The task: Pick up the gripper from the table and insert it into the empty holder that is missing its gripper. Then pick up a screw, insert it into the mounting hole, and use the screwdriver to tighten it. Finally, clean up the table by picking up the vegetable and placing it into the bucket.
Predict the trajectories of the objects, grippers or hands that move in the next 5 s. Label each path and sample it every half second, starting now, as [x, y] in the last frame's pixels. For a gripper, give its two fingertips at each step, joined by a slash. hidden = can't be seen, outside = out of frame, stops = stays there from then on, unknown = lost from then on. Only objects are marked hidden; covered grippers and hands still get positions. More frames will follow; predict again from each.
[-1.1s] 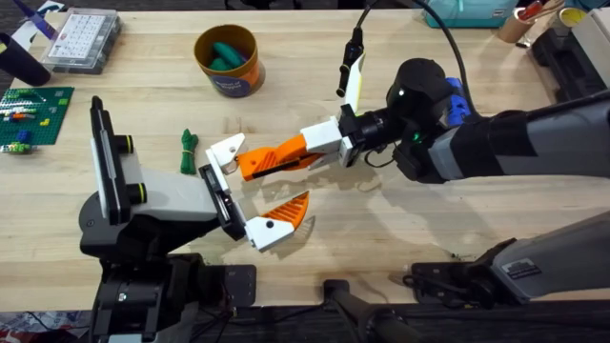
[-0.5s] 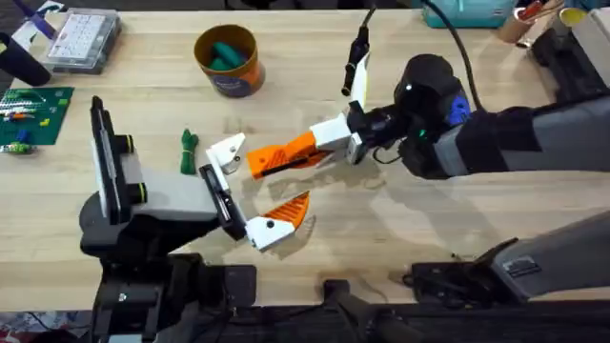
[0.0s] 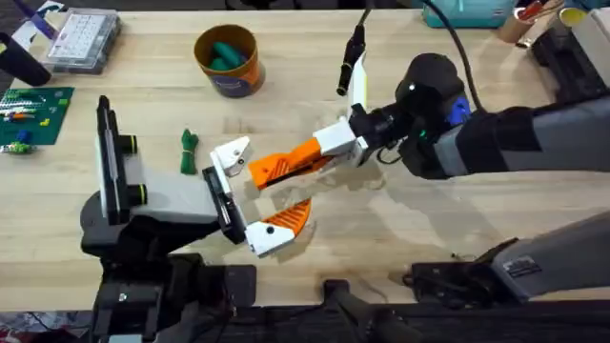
orange gripper finger: [274, 169] [272, 164] [269, 161] [268, 160] [264, 159] [263, 158] [261, 157] [256, 156] stops
robot's right gripper: [292, 166]/[292, 166] [290, 160]/[290, 160] [286, 158]/[286, 158] [285, 156]/[285, 156] [280, 157]/[280, 157] [279, 156]/[279, 156] [276, 156]/[276, 156] [268, 152]/[268, 152] [265, 152]/[265, 152] [261, 149]/[261, 149] [262, 148]/[262, 148]

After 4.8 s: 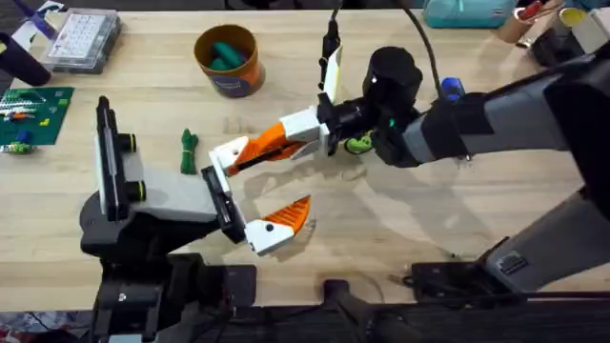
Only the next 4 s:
robot's right gripper: [262, 148]/[262, 148] [262, 148]/[262, 148] [262, 148]/[262, 148] [259, 142]/[263, 152] [256, 128]/[267, 155] [269, 96]/[279, 123] [279, 45]/[303, 66] [354, 78]/[394, 76] [407, 127]/[458, 118]

